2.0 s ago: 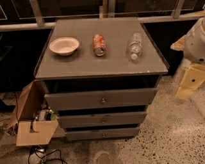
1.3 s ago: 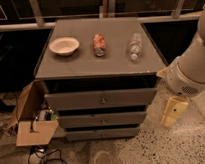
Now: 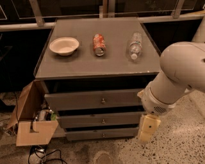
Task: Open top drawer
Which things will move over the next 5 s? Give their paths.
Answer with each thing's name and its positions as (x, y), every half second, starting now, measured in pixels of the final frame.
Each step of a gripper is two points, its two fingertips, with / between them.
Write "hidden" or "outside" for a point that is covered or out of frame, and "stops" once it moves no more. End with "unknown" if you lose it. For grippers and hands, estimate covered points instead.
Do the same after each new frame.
robot gripper with yellow fingers: (142, 143)/(137, 95) (138, 140)/(135, 94) (134, 135)/(132, 94) (130, 131)/(130, 93) (124, 127)/(126, 91) (120, 121)/(123, 88) (118, 119)/(123, 87) (118, 118)/(123, 87) (117, 116)/(122, 86) (116, 114)/(121, 85) (115, 114)/(121, 85)

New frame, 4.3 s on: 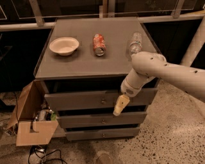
gray wooden drawer with metal knob: (102, 93) (102, 93) (102, 94) (102, 95) (102, 97) (102, 98) (102, 101) stops
robot gripper with yellow fingers: (116, 114)/(121, 85) (115, 114)/(121, 85) (116, 117)/(122, 87) (117, 120)/(123, 90) (118, 123)/(124, 92) (119, 125)/(126, 94) (120, 128)/(127, 97) (120, 127)/(127, 96) (121, 123)/(129, 91) (121, 124)/(128, 92) (119, 125)/(127, 94)

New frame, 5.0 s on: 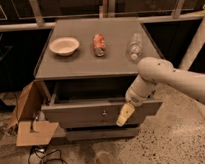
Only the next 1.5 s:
gray wooden drawer with metal knob: (102, 101) (102, 102) (102, 104) (103, 110)
robot gripper with yellow fingers: (119, 125)/(127, 94) (119, 128)/(127, 98) (120, 130)/(127, 100) (123, 139)/(133, 107)

